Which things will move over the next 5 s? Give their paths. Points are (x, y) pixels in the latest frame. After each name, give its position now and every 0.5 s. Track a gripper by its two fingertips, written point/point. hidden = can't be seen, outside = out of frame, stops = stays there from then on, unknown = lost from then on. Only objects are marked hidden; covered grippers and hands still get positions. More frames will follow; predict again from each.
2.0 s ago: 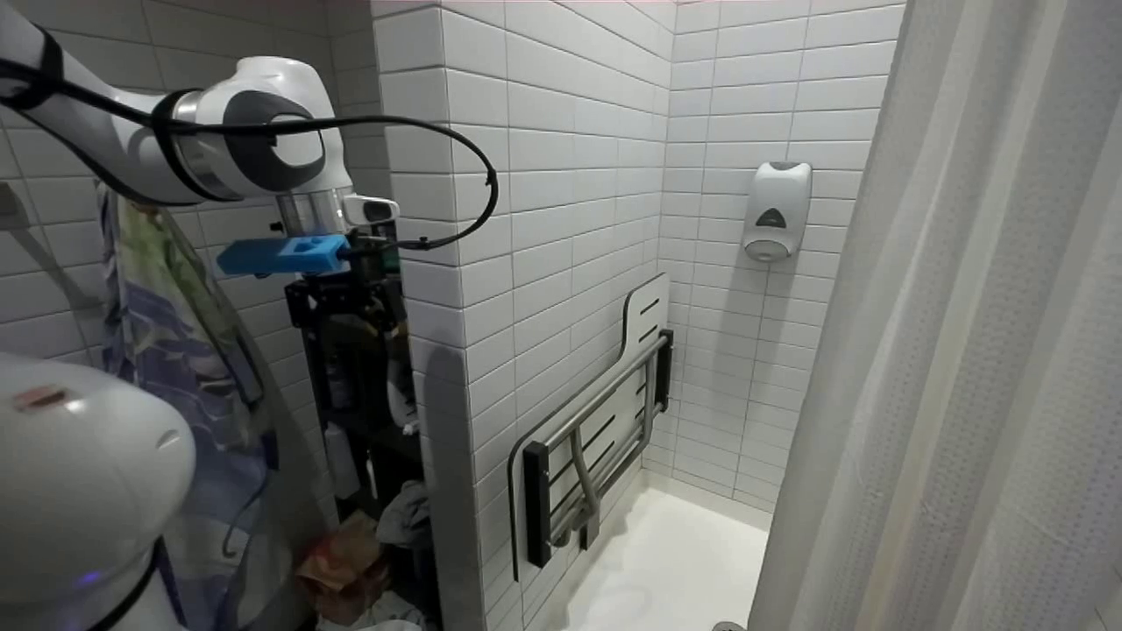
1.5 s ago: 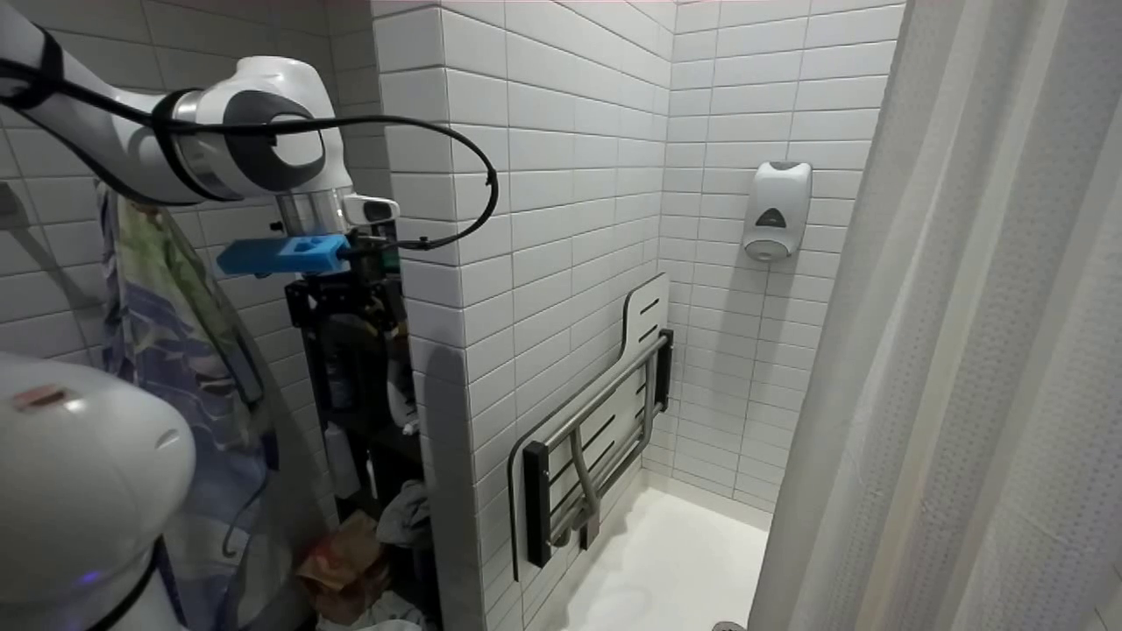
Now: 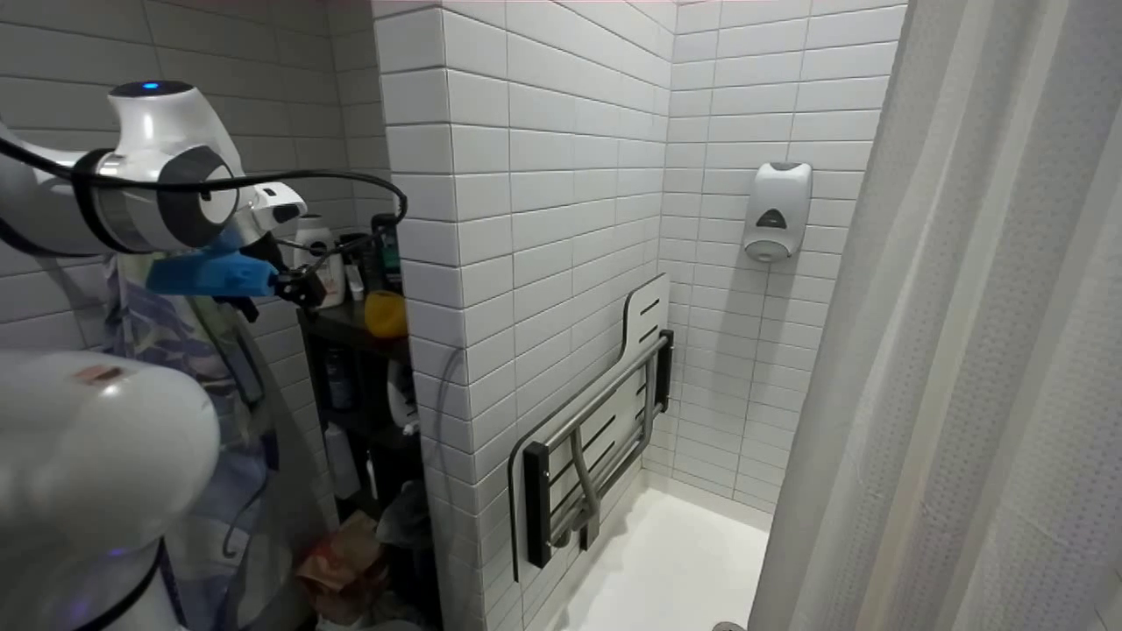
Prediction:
gripper: (313, 321)/(257, 320) (323, 318)/(271, 320) (340, 305)/(292, 307) (335, 307)/(286, 309) (290, 310)/(237, 310) (264, 289)/(208, 289) (252, 259)/(196, 270) (266, 249)/(216, 269) (310, 253)/(269, 279) (316, 261)/(278, 287) (316, 259)/(280, 288)

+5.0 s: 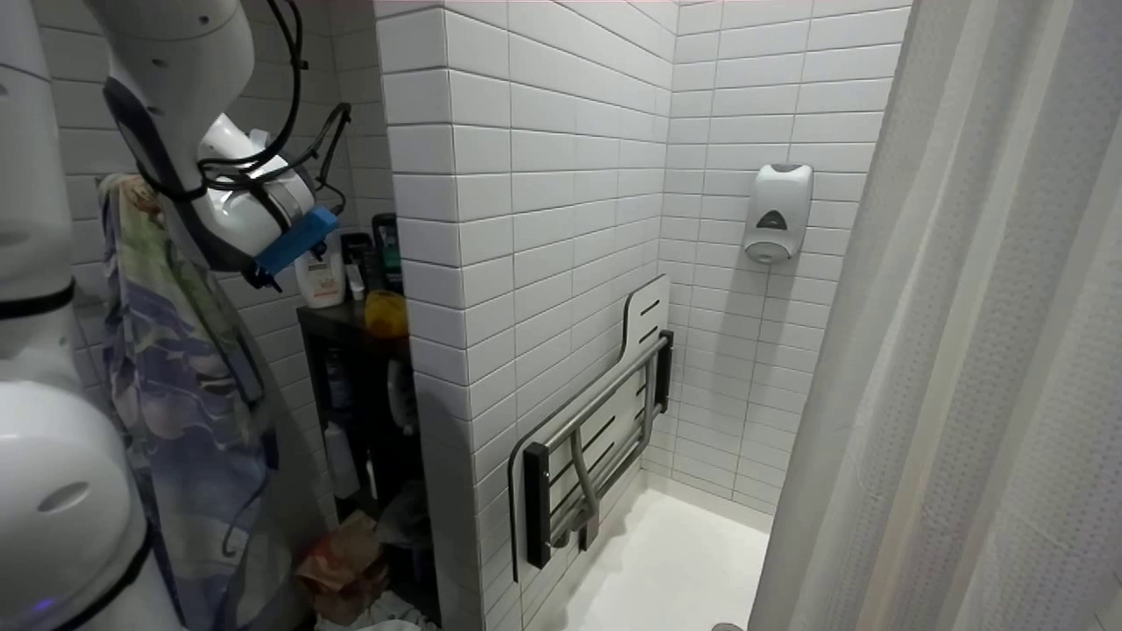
gripper: (316, 259)/(280, 288) (313, 245)/(288, 280) (303, 247)/(286, 286) (329, 252)/(317, 290) (331, 254)/(318, 291) (344, 261)/(328, 296) (347, 268)/(325, 300) (338, 270)/(313, 301) (342, 287)/(313, 317) (344, 309)/(308, 335) (356, 311)/(320, 336)

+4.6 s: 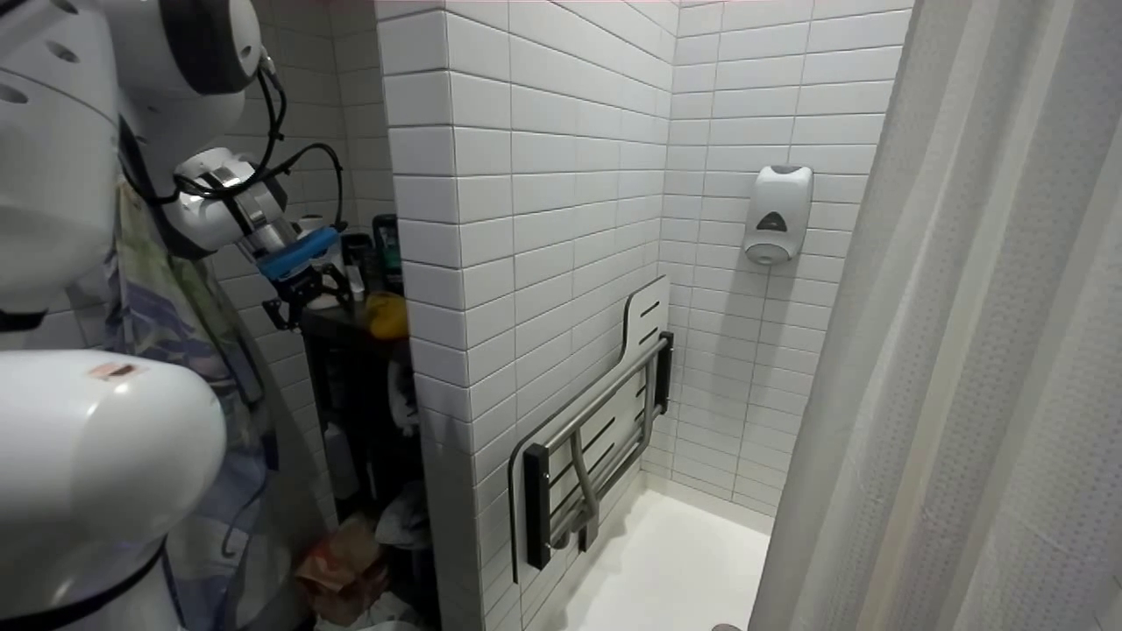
yellow knit beanie: (391, 315) (391, 315) (391, 315) (391, 315) (391, 315) (394, 315) (394, 314) (392, 311) (377, 309) (360, 303) (347, 290)
gripper: (347, 312)/(312, 338) (356, 306)/(320, 331) (365, 293)/(334, 320) (383, 308)/(354, 337) (392, 306)/(365, 333) (388, 314)/(377, 325) (383, 317)/(381, 319) (382, 300)/(381, 301) (362, 291)/(360, 292) (349, 284)/(346, 285) (338, 273)/(335, 273)

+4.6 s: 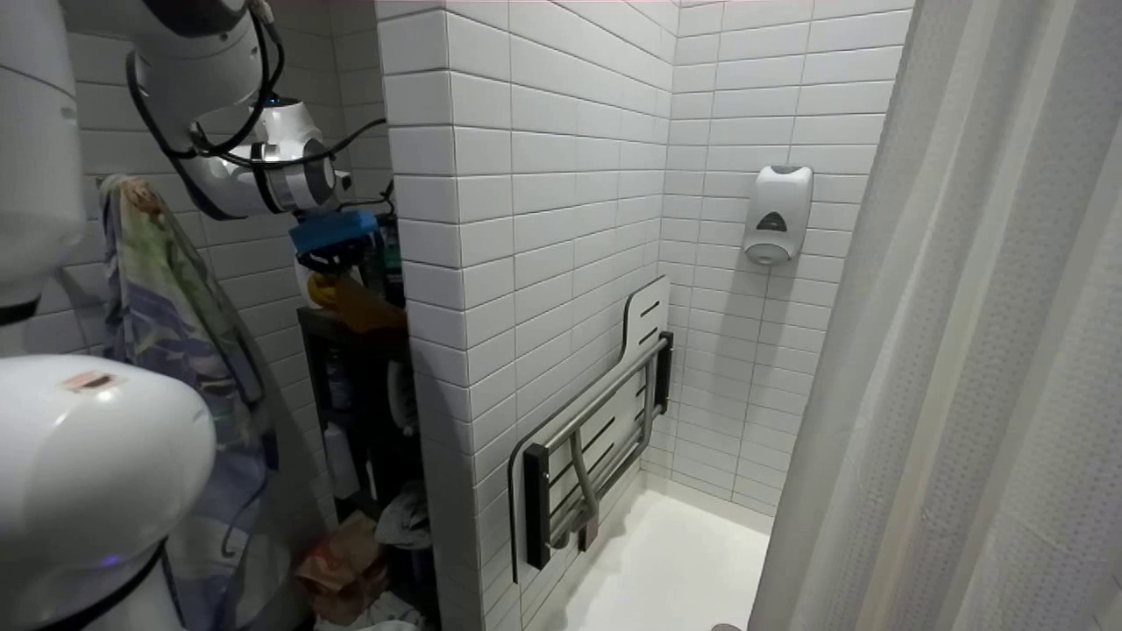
yellow knit beanie: (356, 301) (345, 288) (335, 274) (315, 248) (295, 221) (262, 218) (214, 222) (154, 224) (95, 223) (50, 219) (27, 216)
gripper: (346, 282)/(344, 282) (335, 270)/(332, 270) (329, 242)/(327, 242) (311, 211)/(308, 211) (287, 185)/(284, 185) (257, 175)/(253, 175) (204, 176)/(200, 176) (142, 172)/(137, 172) (79, 166)/(74, 165) (26, 155)/(20, 154) outside

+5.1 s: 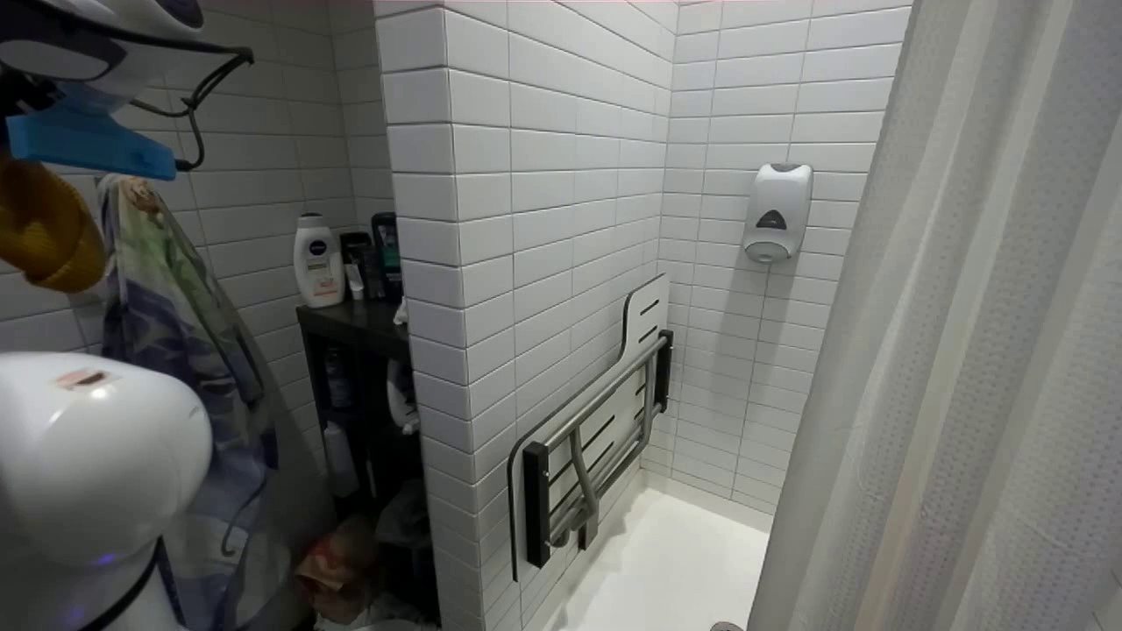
yellow knit beanie: (25, 216) (16, 218) (7, 220) (19, 222) (46, 224) (49, 224) (44, 224) (28, 225) (7, 228) (6, 240) (4, 253)
gripper: outside outside outside outside (23, 170)/(17, 169) (40, 166)/(35, 165) (22, 165)/(16, 164) outside outside outside outside

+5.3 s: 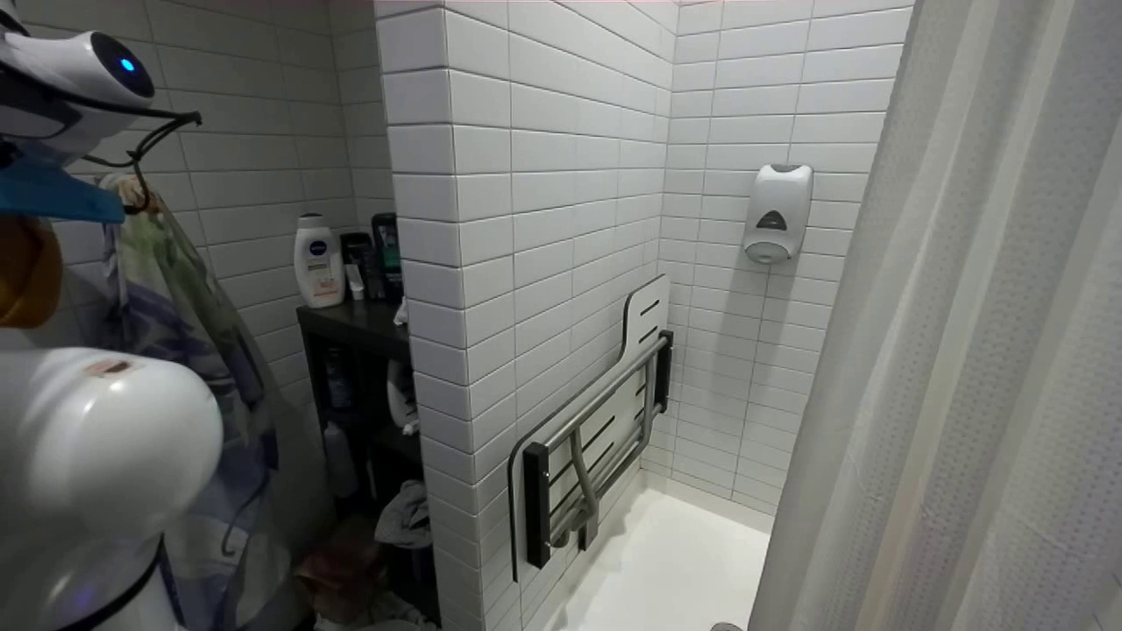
yellow knit beanie: (3, 261) (15, 275) (26, 289) (39, 291) hidden hidden hidden hidden hidden hidden hidden
gripper: outside outside (9, 236)/outside (52, 234)/outside (187, 247)/(119, 245) (308, 260)/(250, 263) (365, 276)/(307, 285) (416, 291)/(362, 306) (474, 289)/(422, 308) (515, 290)/(463, 309) (563, 290)/(510, 313)

